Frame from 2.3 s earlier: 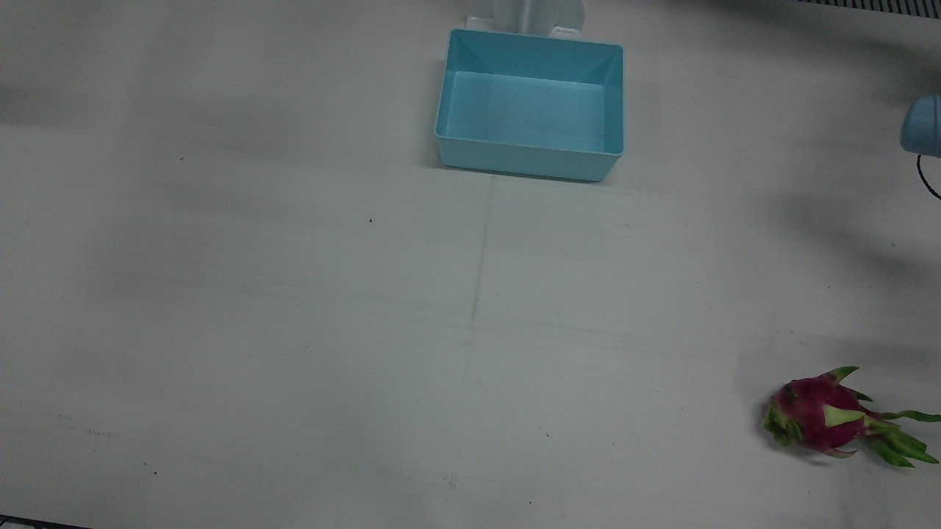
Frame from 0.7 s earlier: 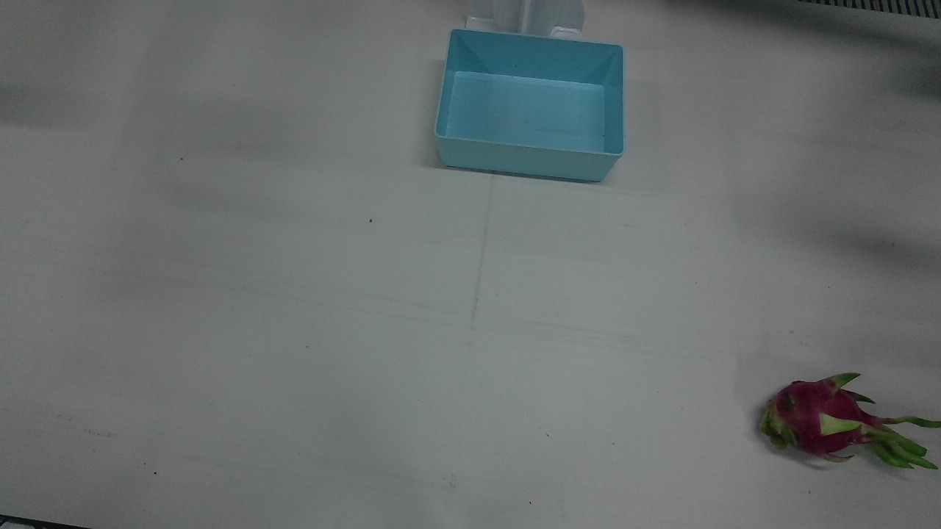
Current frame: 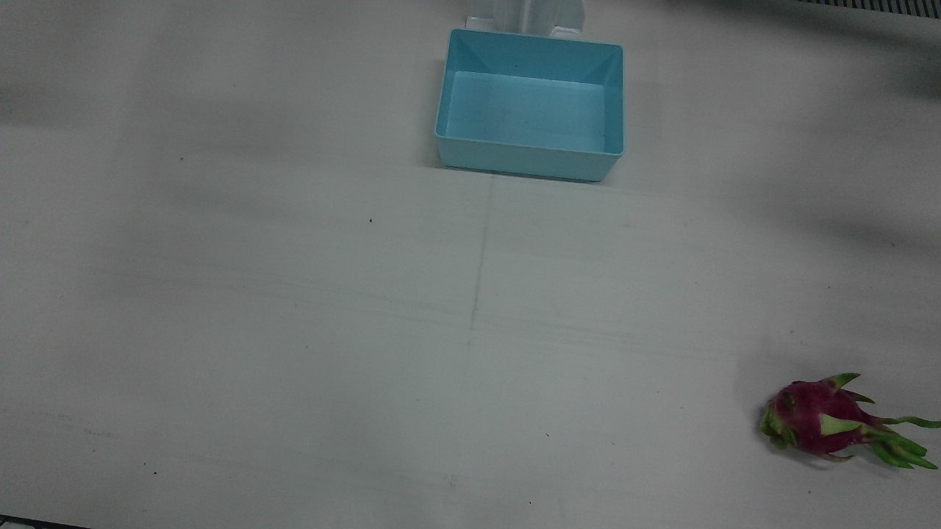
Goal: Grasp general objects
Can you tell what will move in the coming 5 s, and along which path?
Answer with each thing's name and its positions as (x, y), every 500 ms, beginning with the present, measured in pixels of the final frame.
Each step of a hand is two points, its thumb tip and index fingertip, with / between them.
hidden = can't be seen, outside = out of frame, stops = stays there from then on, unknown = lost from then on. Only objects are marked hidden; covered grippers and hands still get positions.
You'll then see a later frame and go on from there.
white five-fingered robot hand: outside (853, 303)/(838, 439) (845, 309)/(832, 447) (832, 321)/(821, 460) (820, 326)/(815, 468) (807, 328)/(811, 475) (804, 334)/(813, 456) (806, 342)/(818, 434) (804, 344)/(816, 455) (802, 346)/(815, 476) (800, 348)/(813, 492)

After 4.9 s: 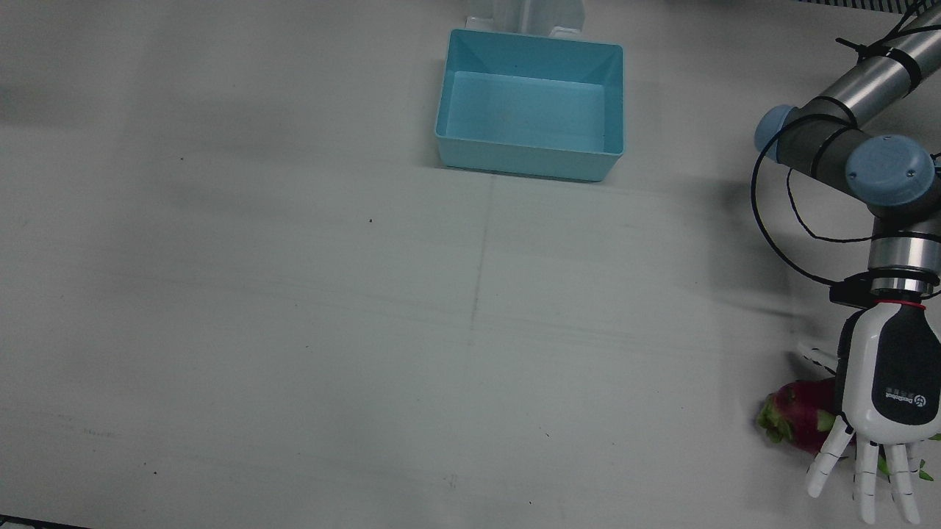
pink dragon fruit: (829, 420) (829, 420) (829, 421) (827, 424) (825, 426) (823, 427) (822, 424) (822, 416) (822, 408) (806, 397) (787, 386)
white five-fingered robot hand: (800, 348)/(813, 492) (800, 349)/(812, 493) (799, 350)/(812, 494) (793, 353)/(817, 502) (789, 355)/(818, 503) (791, 355)/(804, 470) (791, 349)/(801, 452) (787, 340)/(808, 449) (783, 330)/(815, 446) (764, 317)/(793, 433) (742, 303)/(767, 418)

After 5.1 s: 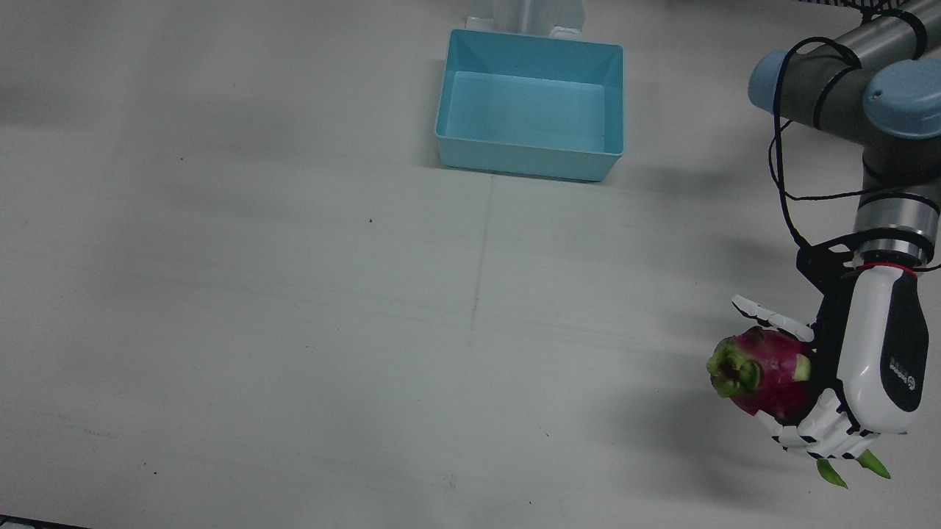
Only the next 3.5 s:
pink dragon fruit: (782, 384) (716, 311) (650, 239) (585, 166) (535, 102) (520, 75) (522, 67) (540, 77)
white five-fingered robot hand: (737, 300)/(760, 414) (702, 238)/(689, 332) (667, 177)/(618, 250) (630, 116)/(550, 168) (590, 69)/(505, 97) (577, 47)/(491, 66) (569, 37)/(473, 50) (566, 40)/(452, 49)

